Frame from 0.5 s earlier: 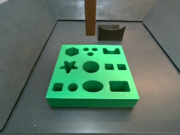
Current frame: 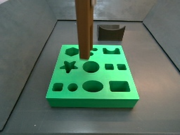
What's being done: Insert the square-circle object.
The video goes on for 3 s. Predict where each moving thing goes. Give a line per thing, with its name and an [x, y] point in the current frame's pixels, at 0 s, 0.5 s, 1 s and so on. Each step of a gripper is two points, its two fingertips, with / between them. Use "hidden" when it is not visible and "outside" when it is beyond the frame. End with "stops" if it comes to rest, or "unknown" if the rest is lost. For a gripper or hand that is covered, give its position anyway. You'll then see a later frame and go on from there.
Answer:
brown square-circle peg: [85, 20] [79, 33] [73, 47] [66, 50] [60, 53] [59, 59] [61, 64]
robot gripper: [93, 5]/[79, 5] [88, 21]/[76, 18] [82, 37]/[72, 32] [72, 44]/[68, 37] [62, 49]/[63, 42] [58, 56]/[61, 48] [59, 61]/[62, 53]

